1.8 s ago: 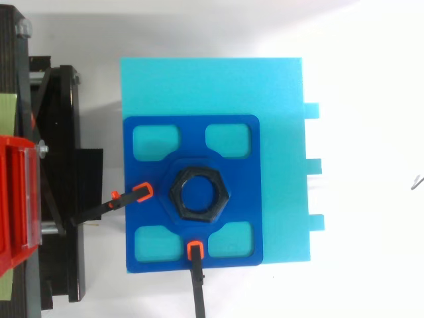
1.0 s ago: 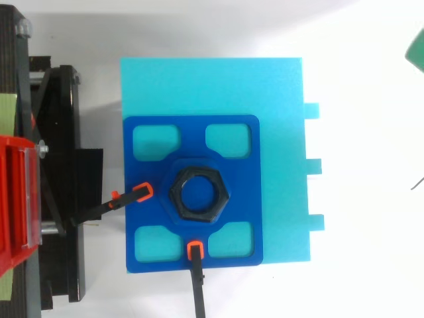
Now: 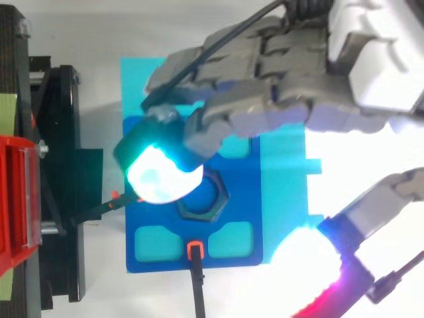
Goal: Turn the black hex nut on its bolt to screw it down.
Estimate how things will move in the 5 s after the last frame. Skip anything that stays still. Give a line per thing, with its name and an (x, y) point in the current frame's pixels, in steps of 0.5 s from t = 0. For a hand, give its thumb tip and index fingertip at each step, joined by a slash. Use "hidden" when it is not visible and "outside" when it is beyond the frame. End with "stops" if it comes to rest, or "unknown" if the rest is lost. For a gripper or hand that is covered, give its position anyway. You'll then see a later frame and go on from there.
five-fingered robot hand: (288, 262)/(159, 189) (255, 287)/(148, 248) (222, 313)/(138, 306) (202, 317)/(137, 295) (193, 299)/(138, 253) (191, 258)/(146, 208) (193, 264)/(148, 214) (198, 267)/(154, 218) (203, 253)/(158, 207) (205, 221)/(165, 174) (203, 233)/(162, 184)

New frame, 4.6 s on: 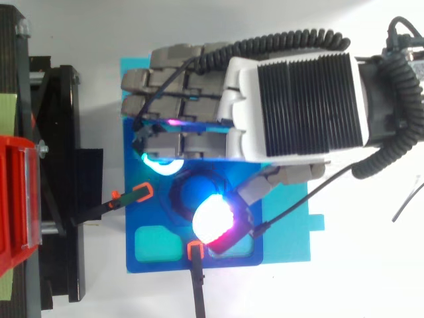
five-fingered robot hand: (205, 214)/(167, 167) (203, 237)/(161, 189) (201, 260)/(154, 210) (199, 284)/(148, 232) (202, 256)/(159, 207) (203, 222)/(167, 174) (207, 194)/(172, 145) (198, 240)/(150, 189) (196, 258)/(143, 208) (198, 263)/(144, 215) (200, 258)/(153, 211)

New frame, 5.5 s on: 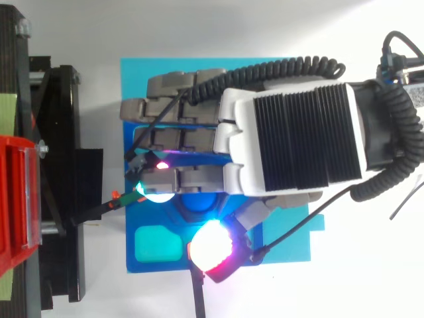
five-fingered robot hand: (202, 240)/(160, 194) (205, 216)/(162, 171) (204, 212)/(155, 167) (199, 256)/(142, 208) (199, 288)/(145, 238) (200, 281)/(153, 230) (198, 263)/(155, 212) (198, 246)/(157, 196) (205, 218)/(164, 172) (212, 197)/(168, 150) (197, 272)/(143, 221)

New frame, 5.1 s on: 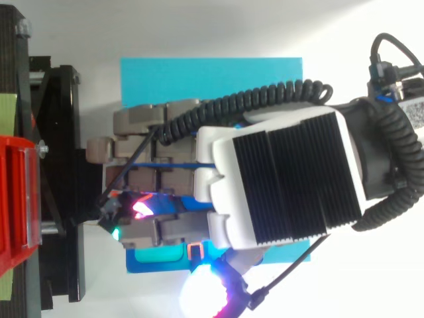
five-fingered robot hand: (193, 287)/(138, 235) (201, 288)/(152, 238) (206, 266)/(159, 216) (211, 242)/(164, 196) (217, 219)/(169, 175) (209, 215)/(159, 169) (198, 215)/(146, 167) (200, 251)/(150, 202) (202, 276)/(153, 227) (201, 284)/(152, 235) (203, 282)/(158, 234)

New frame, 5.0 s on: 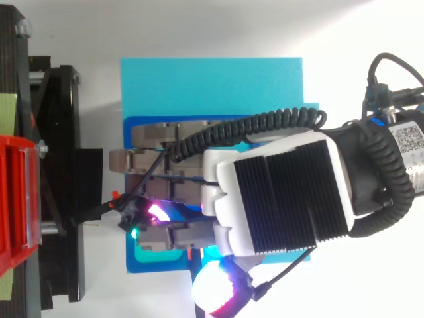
five-fingered robot hand: (203, 282)/(158, 234) (208, 271)/(163, 225) (207, 259)/(162, 217) (205, 244)/(158, 208) (204, 237)/(156, 204) (208, 231)/(154, 201) (212, 228)/(154, 200) (214, 227)/(154, 200) (210, 232)/(147, 202) (216, 238)/(148, 203) (274, 226)/(201, 185)

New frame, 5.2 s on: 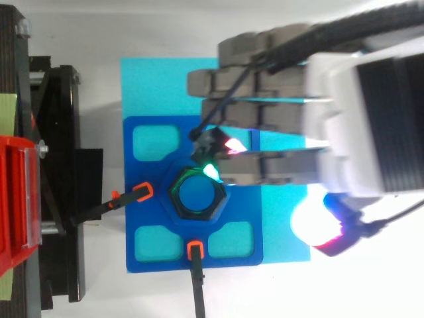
five-fingered robot hand: (306, 217)/(232, 174) (423, 222)/(368, 171) (423, 266)/(362, 207) (423, 305)/(357, 240) (423, 317)/(353, 262) (423, 317)/(350, 272) (423, 317)/(348, 279) (423, 317)/(347, 279) (423, 317)/(347, 278) (423, 317)/(348, 282) (423, 317)/(349, 284)

